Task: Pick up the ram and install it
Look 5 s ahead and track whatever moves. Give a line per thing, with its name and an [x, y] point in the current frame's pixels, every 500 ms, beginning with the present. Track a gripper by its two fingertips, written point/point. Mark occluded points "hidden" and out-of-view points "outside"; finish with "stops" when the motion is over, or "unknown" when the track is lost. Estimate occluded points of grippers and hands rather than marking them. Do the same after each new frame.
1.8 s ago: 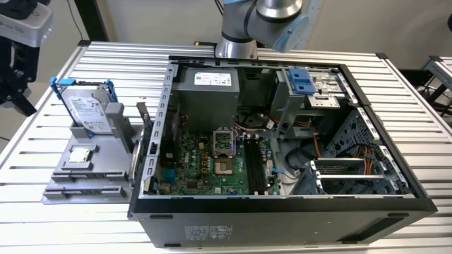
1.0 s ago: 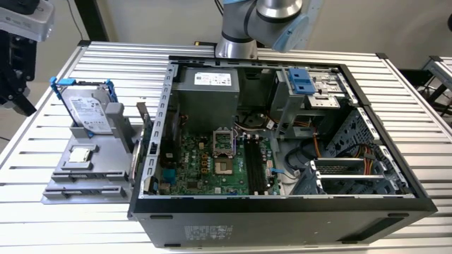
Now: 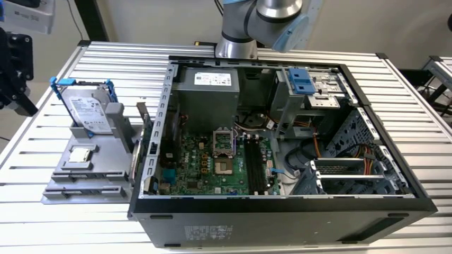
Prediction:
gripper: [19, 112]/[19, 112] [19, 112]/[19, 112] [19, 113]/[19, 113] [18, 113]/[18, 113] [17, 113]/[17, 113] [18, 115]/[18, 115] [16, 119]/[16, 119] [16, 119]/[16, 119] [16, 119]/[16, 119] [20, 90]/outside [20, 90]/outside

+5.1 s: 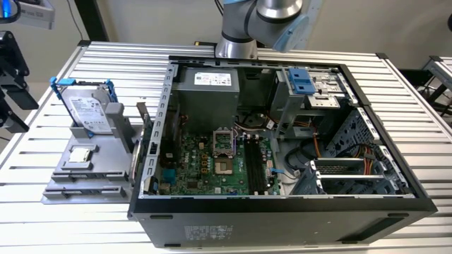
gripper: [20, 90]/outside [20, 90]/outside [23, 92]/[1, 142] [26, 95]/[3, 144] [29, 98]/[7, 147] [33, 100]/[11, 149] [37, 102]/[16, 150] [39, 103]/[18, 152] [41, 106]/[21, 155] [44, 109]/[23, 157] [45, 112]/[25, 159]

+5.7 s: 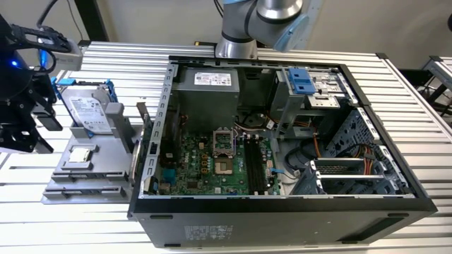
gripper: [48, 115]/[28, 162] [49, 117]/[30, 164] [51, 119]/[32, 166] [53, 122]/[34, 168] [56, 125]/[37, 172] [58, 129]/[39, 176] [59, 134]/[41, 181] [61, 140]/[42, 186] [62, 144]/[44, 191] [64, 147]/[47, 194] [65, 151]/[48, 197]

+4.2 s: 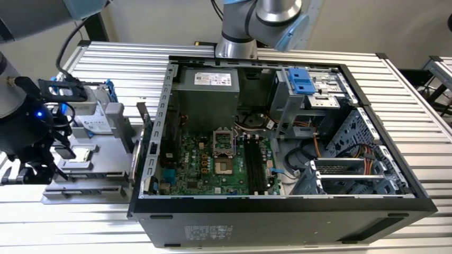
gripper: [63, 145]/[45, 192] [64, 149]/[47, 195] [66, 152]/[49, 198] [67, 155]/[51, 201] [68, 159]/[53, 204] [69, 162]/[54, 208] [71, 165]/[56, 210] [71, 167]/[56, 212] [71, 168]/[58, 213] stops

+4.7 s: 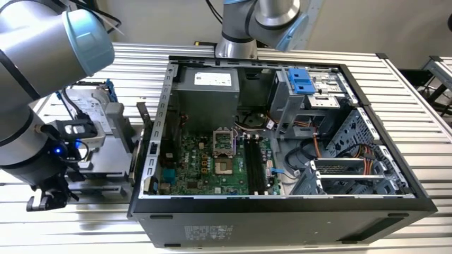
gripper: [72, 170]/[59, 214] [72, 170]/[59, 214] [72, 170]/[59, 214] [70, 190]/[68, 196] [69, 193]/[69, 193] [69, 193]/[69, 193] [69, 193]/[69, 193] [69, 193]/[69, 193] [69, 192]/[69, 192] stops

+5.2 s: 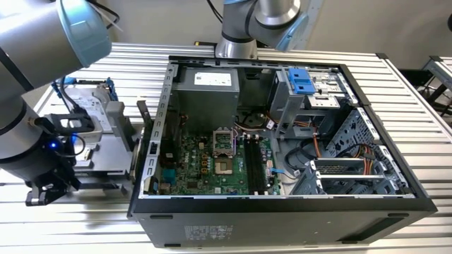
RAM stick: [82, 186] [80, 185] [79, 183] [78, 182] [77, 181] [76, 180] [75, 180] [74, 179] [72, 177] stops
gripper: [66, 190]/[66, 190] [65, 188]/[65, 188] [64, 187]/[64, 187] [63, 186]/[63, 186] [62, 185]/[62, 185] [61, 185]/[61, 185] [61, 184]/[61, 184] [60, 183]/[60, 183] [59, 182]/[59, 182] stops

